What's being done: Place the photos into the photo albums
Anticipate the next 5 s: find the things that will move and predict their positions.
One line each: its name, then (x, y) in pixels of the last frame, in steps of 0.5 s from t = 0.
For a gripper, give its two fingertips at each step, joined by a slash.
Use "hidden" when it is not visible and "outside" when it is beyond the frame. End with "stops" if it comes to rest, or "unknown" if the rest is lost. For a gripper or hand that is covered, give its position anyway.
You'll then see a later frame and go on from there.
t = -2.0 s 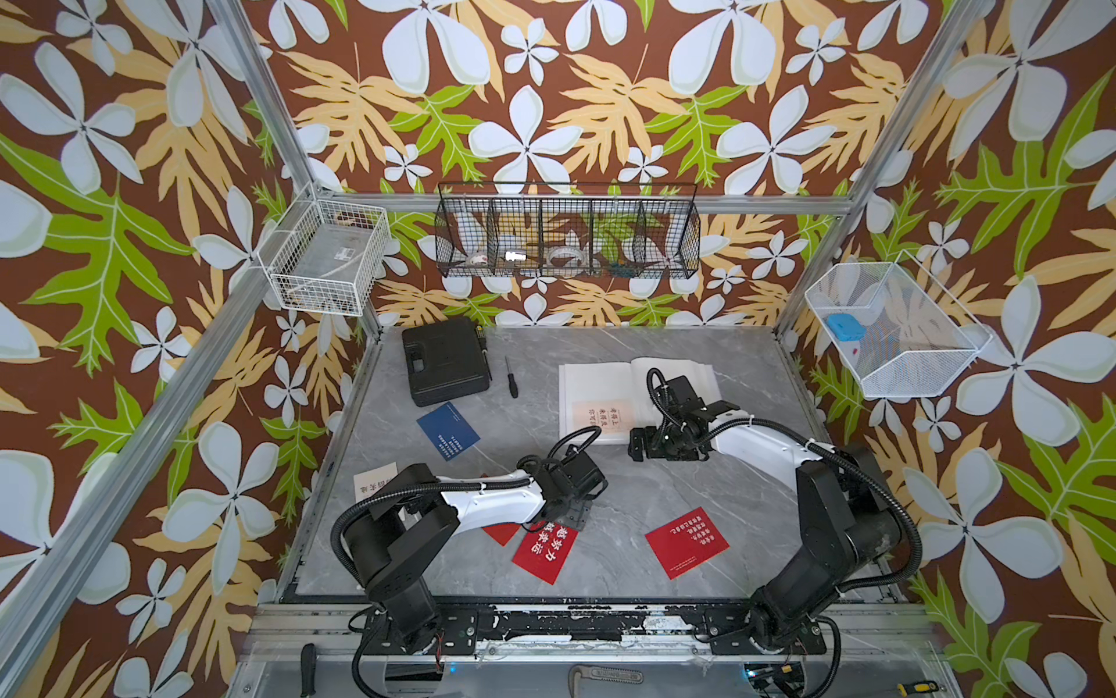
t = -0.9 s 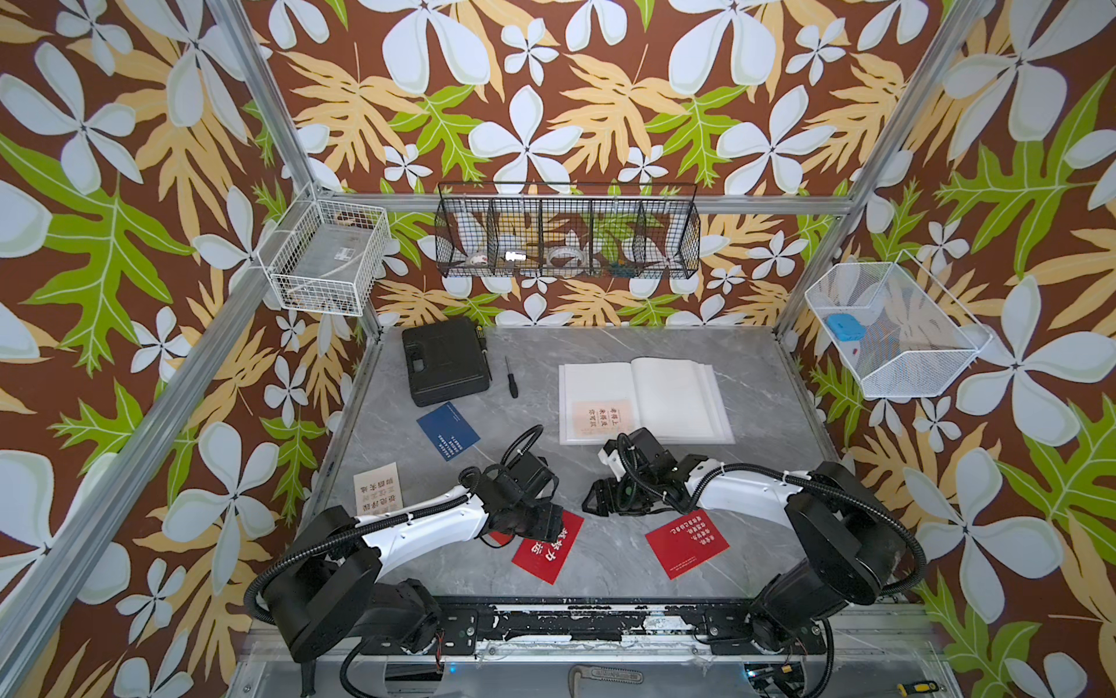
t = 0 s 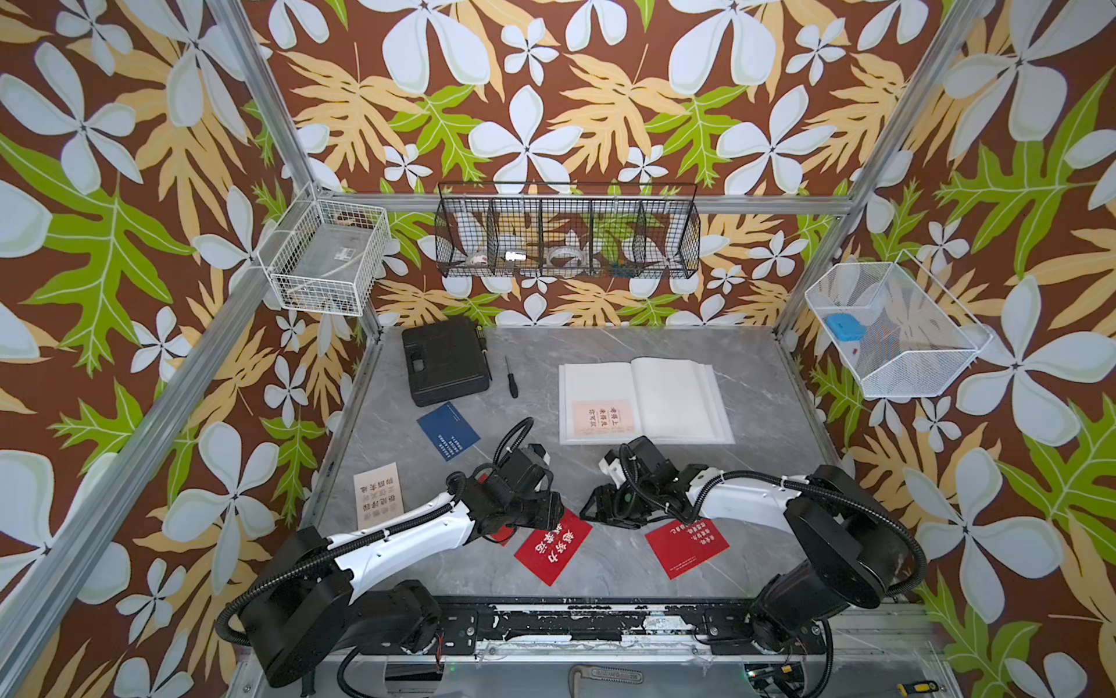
red card with large white characters: (553, 544) (552, 543) (552, 543) (551, 542) (552, 531) (590, 431) (633, 379) (644, 367) (653, 368) (651, 374) (649, 379)
robot's left gripper: (539, 509)/(563, 512) (539, 528)/(549, 530) (542, 528)/(551, 529) (542, 527)/(550, 528) (541, 504)/(559, 506) (564, 404)/(590, 407) (585, 372)/(610, 375) (584, 381)/(607, 383) (572, 396)/(595, 397) stops
robot's right gripper: (582, 517)/(602, 522) (580, 524)/(597, 529) (576, 525)/(591, 529) (579, 524)/(586, 526) (582, 511)/(582, 511) (622, 416)/(623, 417) (658, 367)/(659, 368) (666, 360)/(667, 361) (675, 364)/(676, 364) (674, 371)/(675, 371) (677, 378)/(677, 378)

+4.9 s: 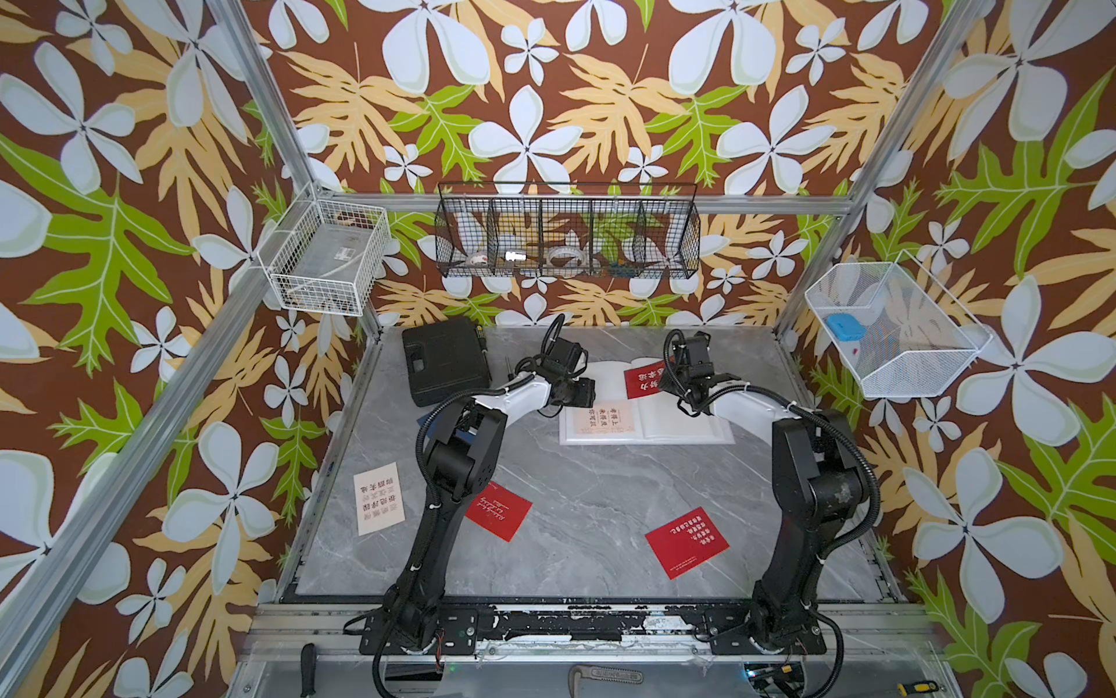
red card with large white characters: (650, 379) (647, 379) (644, 380) (642, 380) (636, 380) (636, 380) (630, 380) (626, 380) (623, 380) stops
robot's right gripper: (677, 377)/(678, 378) (672, 378)/(673, 379) (674, 380)/(675, 380) (667, 383)/(668, 384) (655, 372)/(679, 384) (643, 368)/(678, 378) (622, 372)/(657, 377) (613, 374)/(648, 377) (625, 372)/(662, 374) (620, 375)/(657, 377) (610, 375)/(646, 376)

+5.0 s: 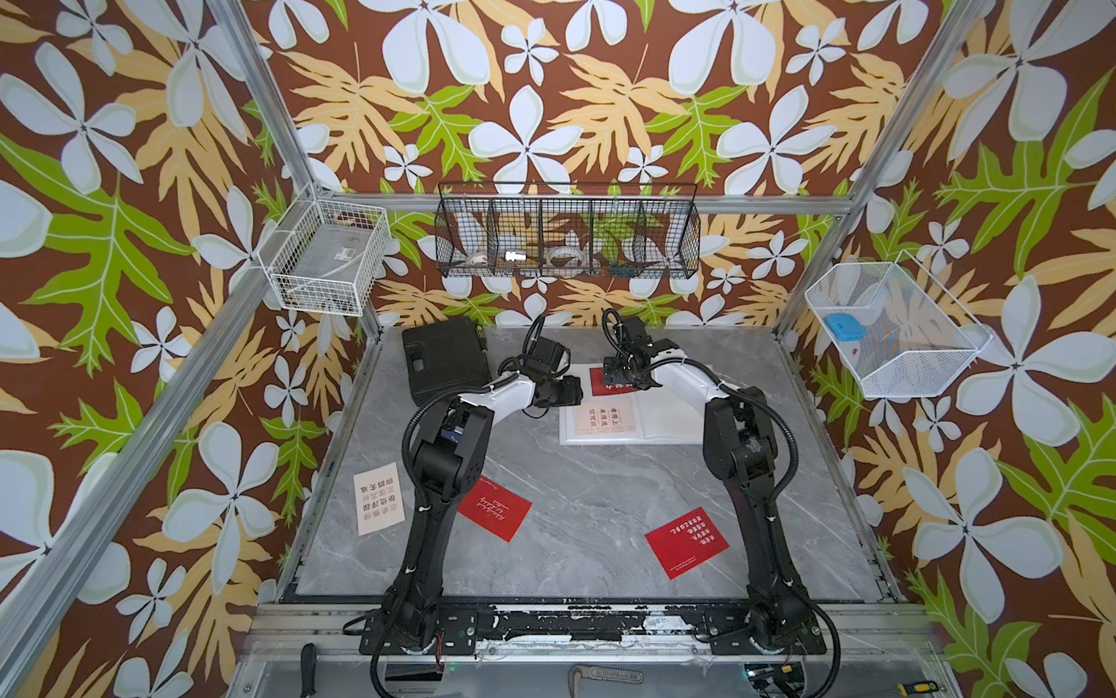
red card with large white characters: (616, 380) (603, 379) (602, 376) (601, 374) (596, 373) (589, 376) stops
robot's left gripper: (559, 396)/(582, 394) (559, 397)/(582, 395) (559, 398)/(582, 396) (558, 396)/(581, 394) (556, 393)/(580, 391) (540, 398)/(564, 395) (541, 388)/(565, 383) (546, 384)/(570, 379) (540, 355)/(566, 351) (572, 398)/(600, 400) (599, 434)/(628, 439)
robot's right gripper: (610, 375)/(646, 376) (596, 377)/(631, 378) (593, 379)/(628, 380) (593, 373)/(626, 375) (597, 377)/(631, 378) (580, 378)/(612, 378) (588, 367)/(622, 370) (611, 365)/(645, 367) (620, 360)/(656, 363) (667, 419)/(706, 432) (686, 470)/(723, 492)

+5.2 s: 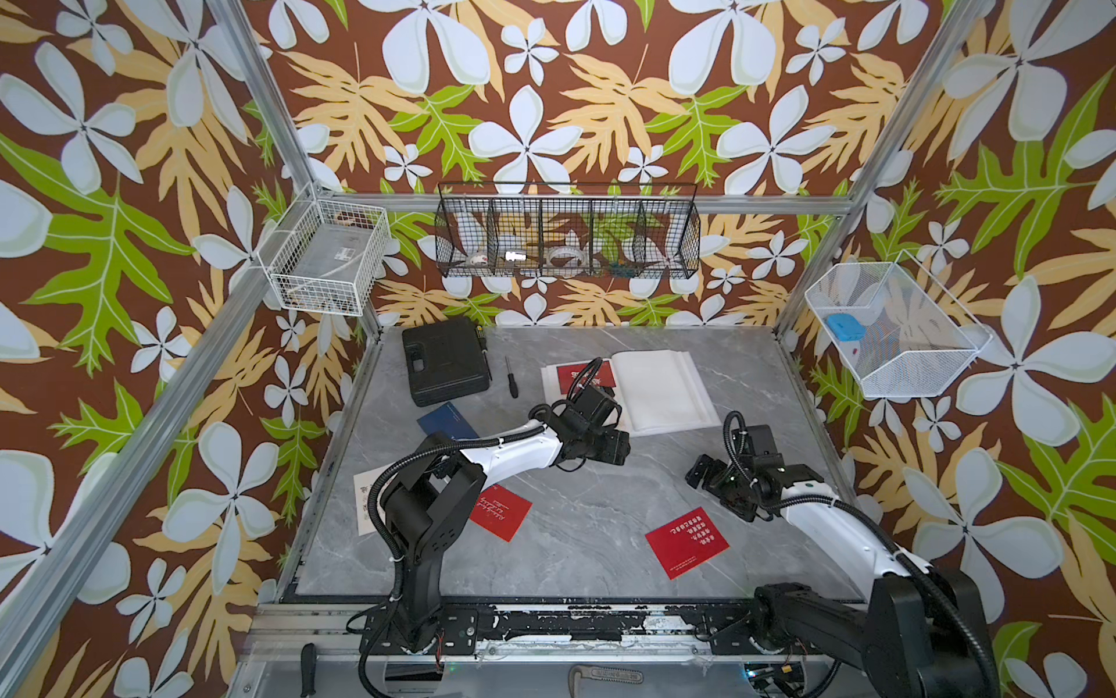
red card with small white text: (687, 543) (687, 543) (687, 543) (681, 533) (661, 507) (641, 485) stops
robot's left gripper: (599, 444)/(628, 449) (597, 445)/(625, 453) (587, 443)/(615, 451) (584, 445)/(612, 452) (585, 446)/(613, 454) (592, 459)/(619, 466) (602, 470)/(626, 475) (607, 467)/(631, 472) (613, 481)/(636, 489) stops
robot's right gripper: (687, 478)/(724, 502) (683, 515)/(720, 542) (683, 517)/(720, 547) (680, 514)/(718, 544) (658, 454)/(690, 481) (651, 459)/(683, 480) (647, 459)/(674, 477) stops

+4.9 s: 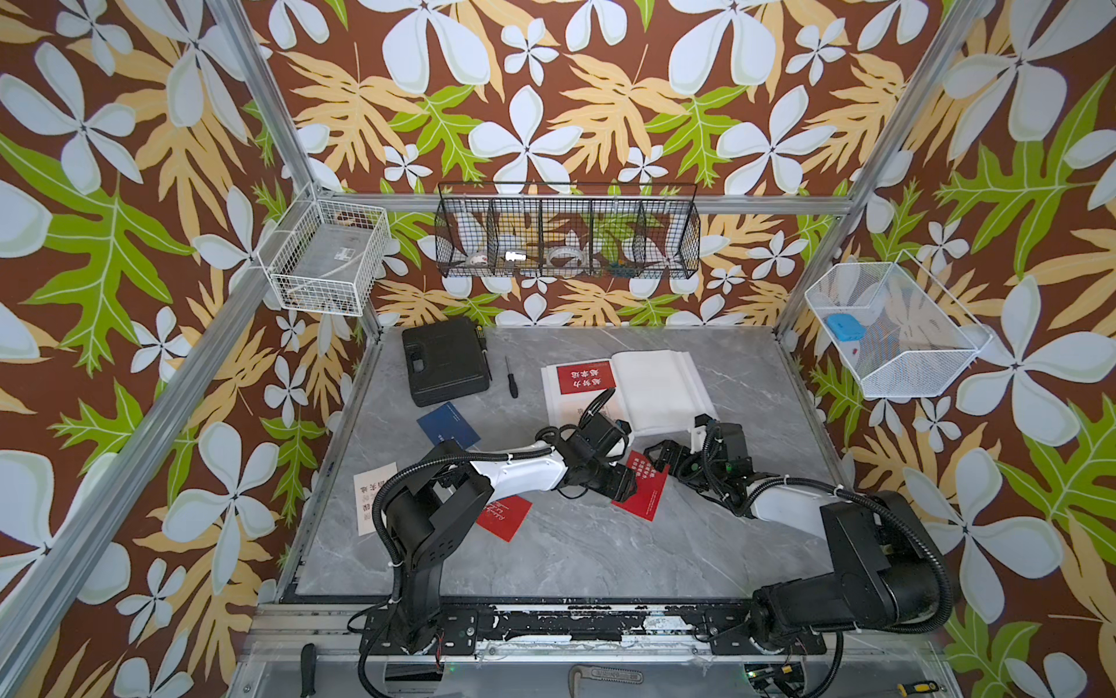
red card with small white text: (640, 485) (640, 485) (639, 482) (638, 478) (638, 478) (640, 476) (647, 455) (664, 377) (669, 354) (658, 357) (656, 356)
robot's left gripper: (613, 481)/(636, 490) (619, 492)/(642, 503) (618, 491)/(641, 502) (621, 489)/(643, 500) (621, 488)/(642, 498) (608, 480)/(633, 491) (596, 423)/(624, 424) (609, 384)/(630, 372) (629, 367)/(642, 354) (635, 361)/(642, 353) (638, 357)/(640, 355)
robot's right gripper: (646, 455)/(673, 470) (646, 457)/(673, 471) (640, 460)/(663, 472) (638, 468)/(653, 476) (642, 476)/(649, 479) (647, 483)/(648, 483) (655, 455)/(656, 455) (670, 377)/(671, 378) (672, 359)/(672, 359) (659, 361)/(659, 362) (661, 361)/(661, 362)

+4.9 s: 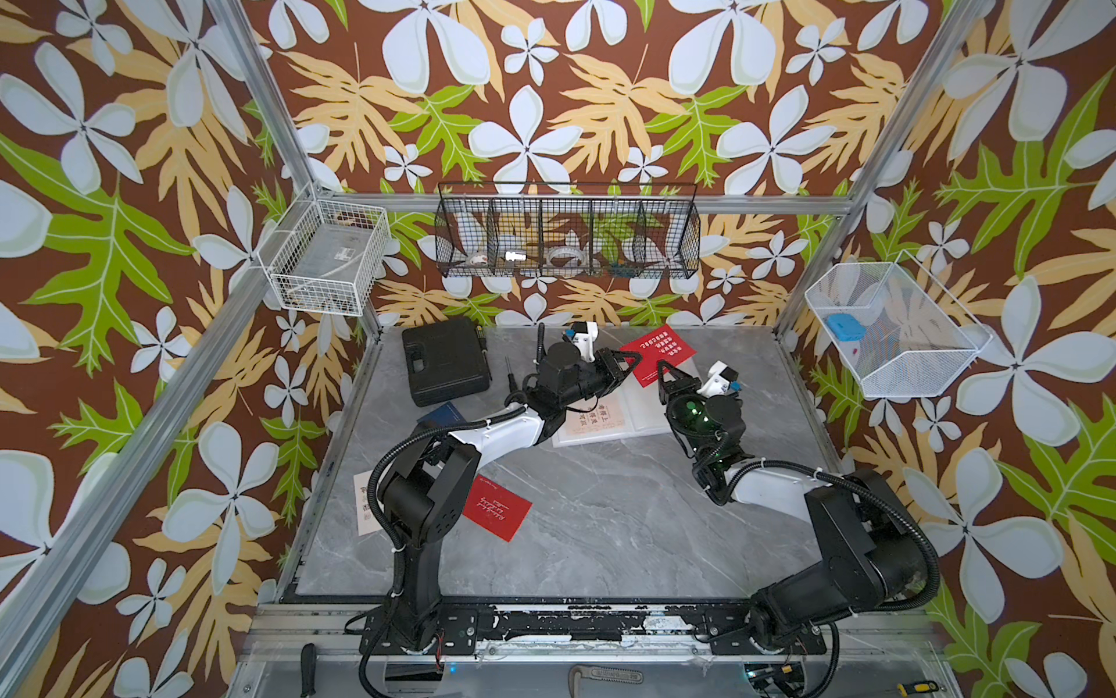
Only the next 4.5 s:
red card with small white text: (657, 356) (652, 354) (607, 380) (602, 401) (600, 407) (603, 408) (606, 409) (609, 410) (612, 410) (619, 411)
robot's left gripper: (638, 358)/(640, 355) (631, 355)/(632, 354) (593, 379)/(593, 379) (586, 397)/(586, 397) (586, 403)/(586, 403) (589, 405)/(589, 404) (591, 406)/(591, 406) (592, 410)/(592, 409) stops
robot's right gripper: (661, 362)/(661, 362) (661, 355)/(662, 370) (674, 361)/(690, 372) (652, 381)/(658, 383) (669, 388)/(674, 389) stops

